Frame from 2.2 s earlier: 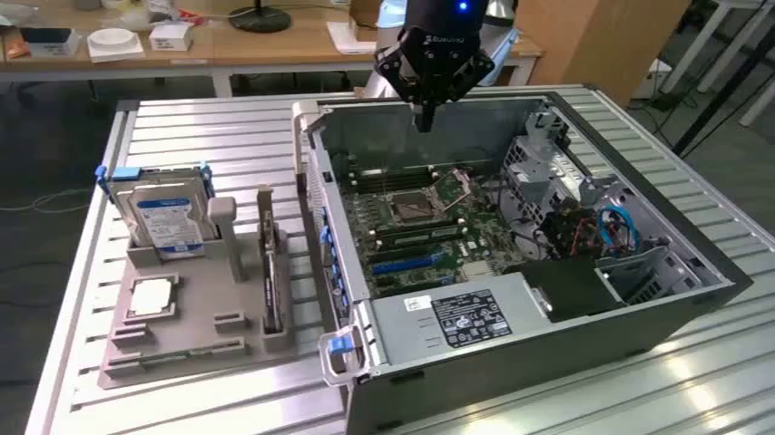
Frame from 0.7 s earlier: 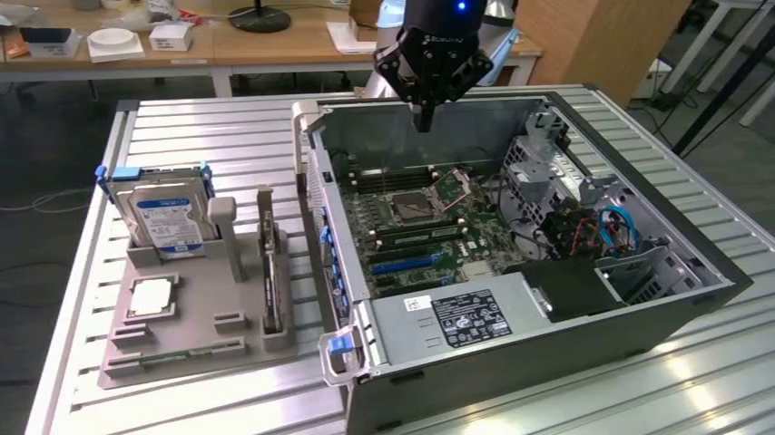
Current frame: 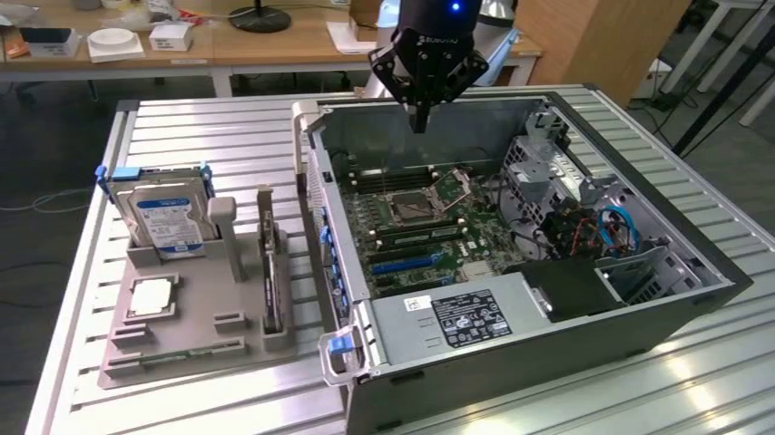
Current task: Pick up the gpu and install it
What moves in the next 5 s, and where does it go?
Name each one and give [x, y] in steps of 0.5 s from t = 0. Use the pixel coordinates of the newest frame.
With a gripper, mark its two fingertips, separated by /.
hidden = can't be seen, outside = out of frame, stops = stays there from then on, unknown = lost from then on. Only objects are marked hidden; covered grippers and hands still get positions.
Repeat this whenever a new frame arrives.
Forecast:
gripper: [416, 130]/[416, 130] [412, 131]/[411, 131] [407, 132]/[406, 132] [402, 133]/[401, 133] [397, 135]/[397, 135] [392, 136]/[392, 136] [386, 138]/[385, 138] [378, 140]/[378, 140] [371, 142]/[371, 142] [364, 144]/[364, 145] [357, 147]/[356, 147]

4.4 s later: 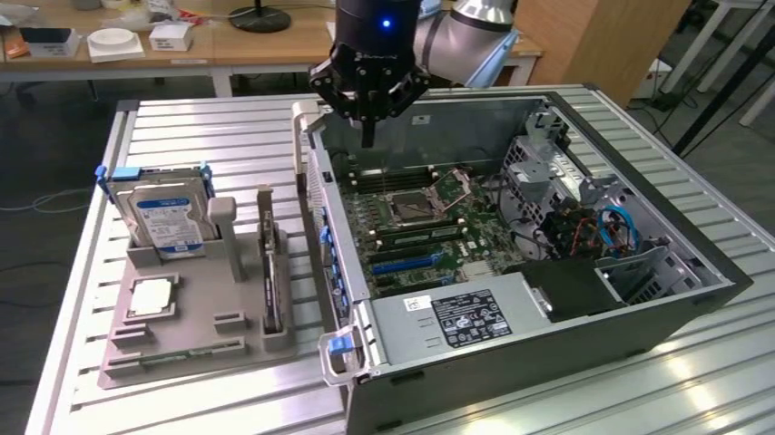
gripper: [365, 144]/[365, 144] [358, 146]/[358, 146] [351, 149]/[351, 149] [343, 151]/[343, 151] [335, 153]/[335, 153] [327, 155]/[327, 155] [319, 158]/[318, 158] [311, 160]/[310, 160] [303, 162]/[302, 162] [294, 165]/[294, 165] [286, 167]/[286, 167]

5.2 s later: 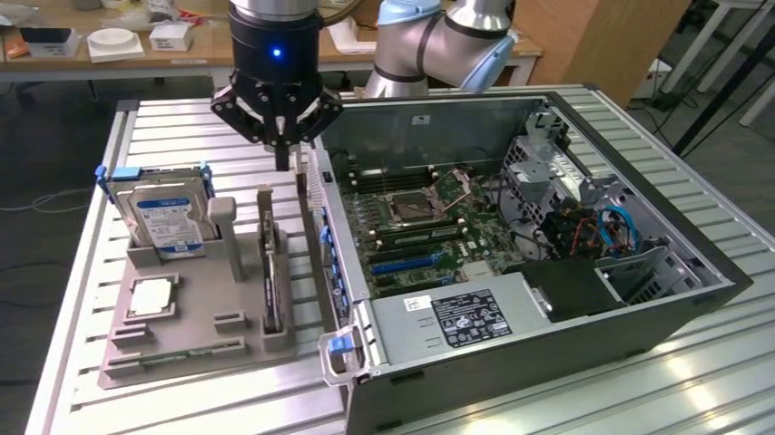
gripper: [283, 168]/[283, 168] [275, 169]/[275, 169] [268, 170]/[268, 170] [267, 171]/[267, 171] [267, 171]/[267, 171] [267, 172]/[267, 172] [268, 176]/[267, 176] [269, 181]/[268, 181] [270, 188]/[269, 188] [270, 195]/[270, 195] [270, 200]/[270, 200]

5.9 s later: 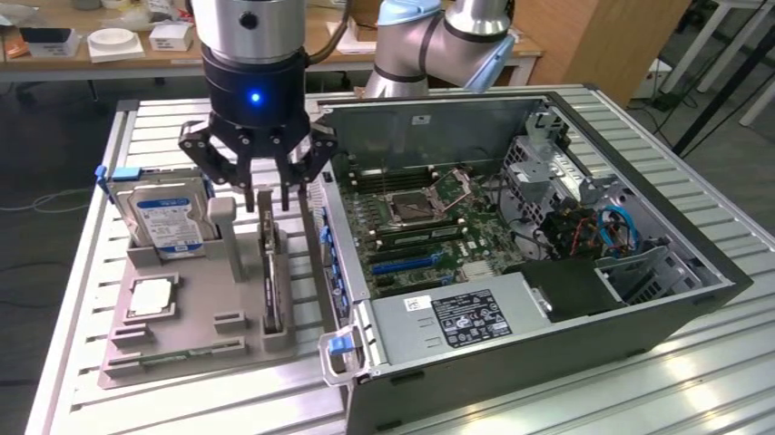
gripper: [282, 207]/[256, 208] [284, 212]/[253, 213] [283, 219]/[252, 220] [282, 225]/[252, 227] [283, 233]/[253, 234] [284, 240]/[254, 242] [285, 248]/[255, 249] [285, 255]/[255, 257] [284, 262]/[255, 264] [283, 269]/[254, 271] [284, 276]/[256, 278]

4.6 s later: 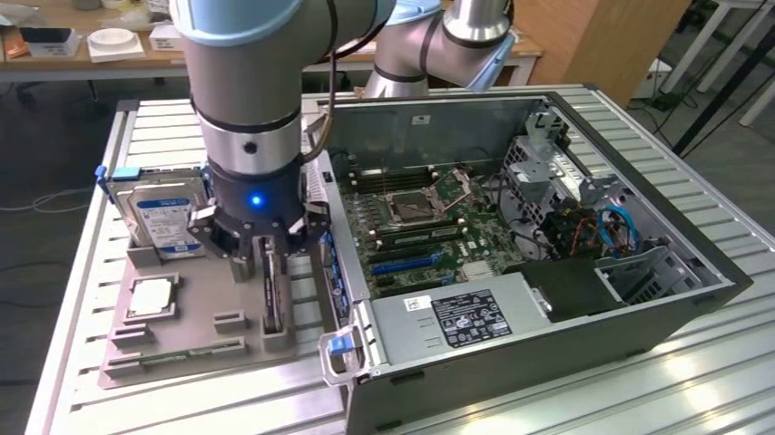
gripper: [283, 270]/[255, 272] [284, 276]/[256, 279] [285, 280]/[256, 282] [285, 285]/[257, 287] [286, 289]/[258, 292] [286, 291]/[259, 293] [286, 286]/[258, 289] [285, 286]/[258, 289] [284, 287]/[260, 289] stops

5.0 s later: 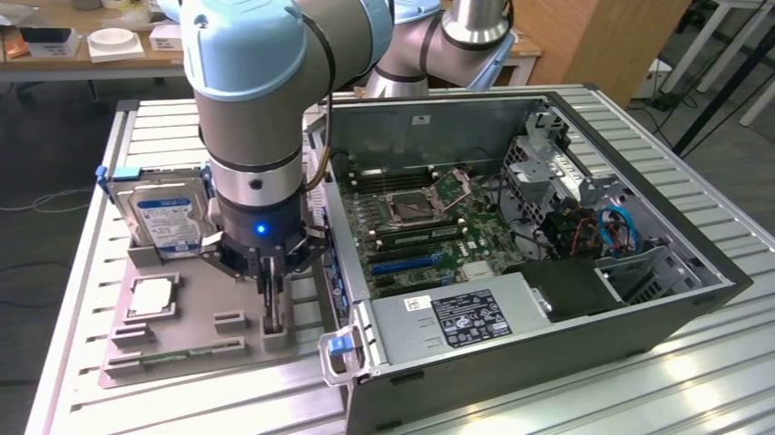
slim graphics card: [271, 273] [271, 272] [271, 271] [270, 271] [270, 270] [269, 266] [268, 260] [266, 252] [265, 246] [264, 241] [263, 237]
gripper: [279, 287]/[265, 289] [279, 287]/[265, 289] [279, 287]/[265, 289] [279, 287]/[265, 289] [278, 285]/[264, 287] [278, 281]/[263, 282] [277, 275]/[262, 276] [276, 268]/[261, 269] [275, 260]/[259, 262] [274, 256]/[258, 257] [273, 252]/[257, 254]

